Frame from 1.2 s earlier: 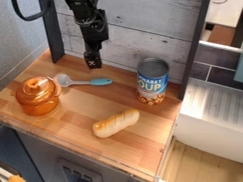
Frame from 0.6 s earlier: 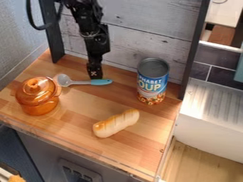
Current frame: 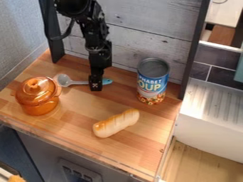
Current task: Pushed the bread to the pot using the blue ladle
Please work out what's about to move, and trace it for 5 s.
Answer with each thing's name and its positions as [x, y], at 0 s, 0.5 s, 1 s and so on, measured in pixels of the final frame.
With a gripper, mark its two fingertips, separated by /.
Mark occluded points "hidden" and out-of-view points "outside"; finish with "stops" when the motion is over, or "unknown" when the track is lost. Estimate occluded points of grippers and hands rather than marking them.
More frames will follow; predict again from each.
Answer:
blue-handled ladle: [85, 81] [85, 81] [85, 81] [89, 75] [99, 80] [116, 105] [126, 119] [135, 130] [139, 130] [134, 112] [126, 100]
bread loaf: [116, 123] [116, 123] [116, 123] [116, 123] [116, 123] [116, 123] [116, 122] [115, 121] [111, 117] [102, 108] [94, 103]
alphabet soup can: [153, 81] [153, 81] [153, 81] [153, 81] [153, 81] [153, 81] [153, 81] [153, 81] [152, 80] [152, 78] [150, 76]
black robot gripper: [96, 90]/[98, 79] [95, 87]/[97, 80] [96, 86]/[97, 80] [100, 81]/[103, 74] [110, 87]/[114, 81] [124, 117]/[130, 109] [134, 132]/[141, 124] [142, 143]/[152, 135] [146, 142]/[155, 133] [141, 122]/[148, 115] [133, 108]/[140, 101]

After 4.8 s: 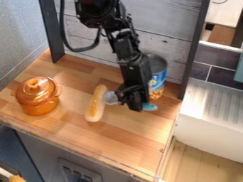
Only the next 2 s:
blue-handled ladle: [131, 102] [119, 97] [107, 92] [97, 96] [95, 102]
bread loaf: [96, 103] [89, 103] [82, 104] [73, 110] [68, 116]
black robot gripper: [137, 111]/[144, 103] [127, 105]/[134, 98] [115, 100]/[121, 93] [105, 104]/[111, 97] [105, 111]/[112, 104]

